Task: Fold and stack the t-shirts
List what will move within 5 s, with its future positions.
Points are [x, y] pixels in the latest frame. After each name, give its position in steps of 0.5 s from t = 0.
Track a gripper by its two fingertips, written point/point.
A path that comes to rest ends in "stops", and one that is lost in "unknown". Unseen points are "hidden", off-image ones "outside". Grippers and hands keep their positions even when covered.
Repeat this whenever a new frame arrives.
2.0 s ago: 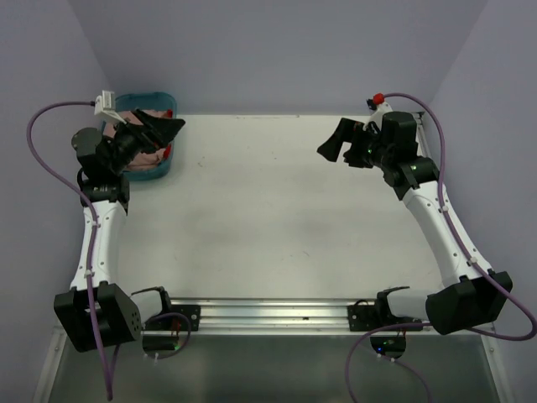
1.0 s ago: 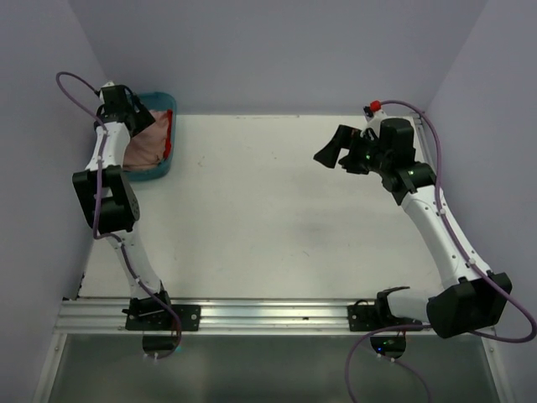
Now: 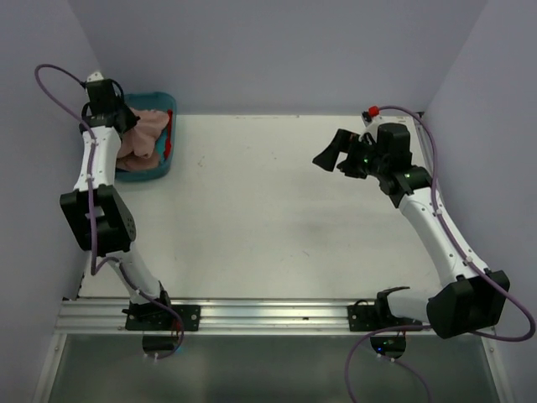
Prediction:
pink t-shirt: [138, 139] [181, 122] [229, 108] [214, 127] [243, 128] [266, 140] [275, 151] [269, 155] [266, 162] [262, 168] [268, 175]
robot's left gripper: [133, 121]/[133, 121] [151, 88]/[151, 88] [198, 54]/[198, 54] [210, 66]/[210, 66] [224, 73]/[224, 73] [260, 90]/[260, 90] [271, 100]/[271, 100] [249, 94]/[249, 94] [255, 133]/[255, 133] [259, 132]/[259, 132] [268, 140]/[268, 140]
robot's right gripper: [315, 160]/[338, 165] [311, 165]/[332, 171] [302, 171]/[321, 179] [287, 160]/[292, 172] [270, 162]/[269, 170] [263, 155]/[264, 159] [258, 159]/[258, 159] [266, 178]/[266, 178] [271, 218]/[271, 218] [277, 225]/[304, 219] [252, 211]/[277, 202]

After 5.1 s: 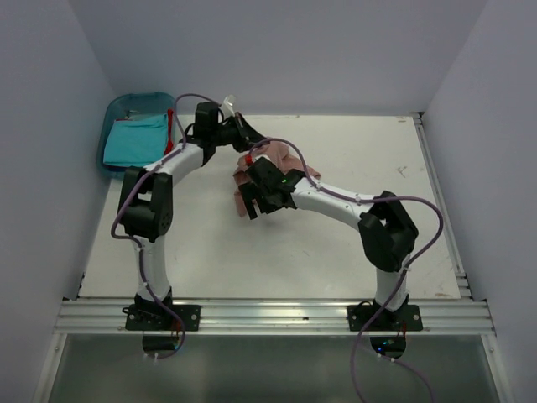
pink t-shirt: [270, 176] [272, 177] [275, 176] [278, 176] [285, 184] [294, 182] [297, 171] [286, 155] [287, 155] [289, 157] [290, 158]
robot's left gripper: [269, 141]/[269, 141] [269, 149]/[269, 149] [270, 144]/[270, 144] [267, 137]/[267, 137] [254, 155]/[263, 142] [259, 206]/[276, 197] [250, 221]/[274, 219] [261, 213]/[286, 215] [251, 203]/[276, 205] [253, 196]/[271, 198] [257, 181]/[258, 181]
robot's right gripper: [253, 212]/[277, 203] [240, 190]/[263, 181] [252, 172]/[265, 168] [274, 169]/[275, 169] [289, 162]/[290, 162] [294, 142]/[295, 142] [297, 128]/[298, 128] [283, 116]/[284, 116] [285, 119]/[286, 118] [290, 122]/[291, 121] [296, 124]/[296, 124]

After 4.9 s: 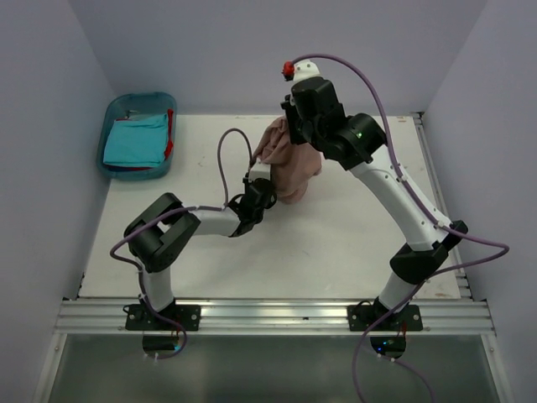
pink t-shirt: [289, 158] [293, 159] [270, 160] [250, 185] [249, 181] [249, 181] [249, 182] [256, 196] [281, 208] [296, 211] [297, 211]
robot's left gripper: [257, 185]/[266, 186] [247, 169]/[247, 169] [220, 138]/[221, 138] [228, 143]/[228, 143] [226, 136]/[227, 136] [226, 137]/[226, 137] [226, 140]/[226, 140] [220, 151]/[221, 151] [220, 208]/[220, 208] [218, 205]/[239, 207] [247, 214]/[268, 225]
robot's right gripper: [293, 124]/[294, 124] [317, 123]/[318, 122] [328, 145]/[342, 143] [305, 162]/[335, 160] [289, 210]/[304, 208] [275, 225]/[287, 222] [275, 226]/[285, 224] [289, 214]/[290, 214] [322, 157]/[322, 157] [336, 154]/[336, 154] [334, 156]/[335, 156]

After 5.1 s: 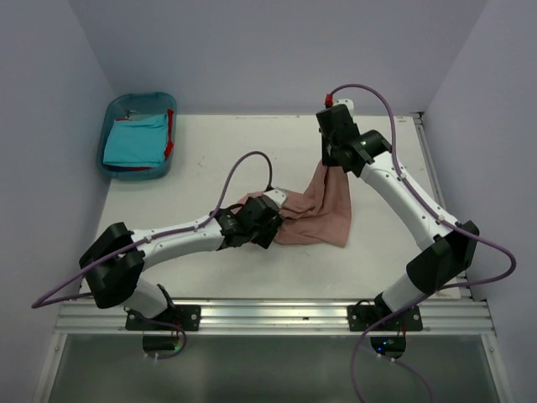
pink t-shirt: [297, 211] [297, 211] [297, 211] [297, 211] [297, 210] [297, 210] [297, 209] [298, 209] [295, 208] [288, 205] [272, 202]
robot's left gripper: [252, 224]/[269, 235] [272, 236]/[286, 249] [257, 243]/[268, 252] [252, 235]/[261, 242] [253, 233]/[262, 238] [248, 231]/[256, 236] [245, 230]/[253, 234] [247, 227]/[248, 227] [247, 223]/[247, 223] [234, 167]/[234, 167] [231, 162]/[231, 162]
robot's right gripper: [333, 156]/[333, 156] [333, 156]/[333, 156] [332, 156]/[332, 156] [331, 158]/[331, 158] [332, 160]/[332, 160] [332, 161]/[332, 161] [331, 161]/[332, 161] [332, 161]/[332, 161] [332, 163]/[333, 163] [343, 159]/[344, 159] [357, 158]/[357, 158]

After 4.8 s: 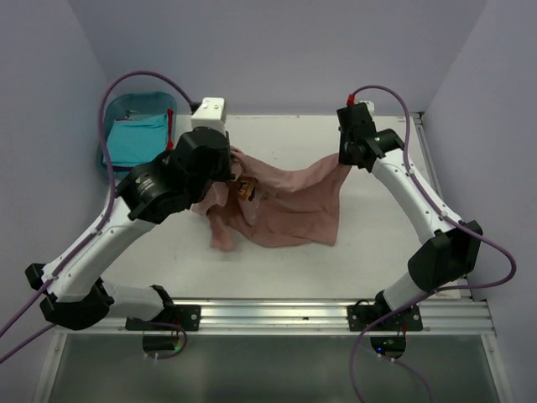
pink t-shirt: [273, 201] [272, 205] [278, 212] [284, 216] stops
robot's left gripper: [229, 156]/[229, 156] [227, 154]/[227, 154] [248, 188]/[248, 188] [226, 198]/[244, 192] [230, 182]/[252, 179] [251, 203]/[264, 205] [252, 195]/[265, 199] [243, 196]/[256, 200] [243, 191]/[253, 194] [242, 190]/[250, 192] [247, 191]/[247, 191]
robot's right gripper: [351, 158]/[351, 158] [363, 157]/[364, 157] [370, 159]/[370, 159] [368, 161]/[369, 161] [367, 163]/[367, 164] [366, 165]/[366, 165] [364, 165]/[364, 165] stops

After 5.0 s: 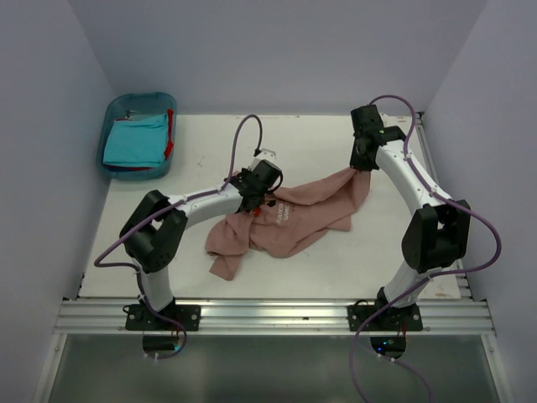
pink t-shirt: [284, 215] [283, 214] [278, 208] [276, 200] [283, 188] [293, 174] [302, 178] [288, 194] [288, 231] [296, 242] [288, 223]
robot's left gripper: [247, 191]/[247, 191] [244, 185]/[245, 185] [237, 169]/[237, 169] [208, 130]/[208, 130] [184, 119]/[184, 119] [160, 112]/[160, 112] [227, 69]/[227, 69] [156, 129]/[156, 129] [103, 147]/[103, 147] [235, 158]/[235, 158] [216, 141]/[216, 141]
robot's right gripper: [362, 169]/[362, 169] [361, 168]/[362, 168] [362, 168]/[362, 168] [363, 165]/[364, 165] [390, 126]/[390, 126] [471, 116]/[471, 116] [400, 73]/[400, 73] [486, 140]/[486, 140] [495, 119]/[495, 118] [372, 151]/[372, 151] [371, 140]/[371, 140]

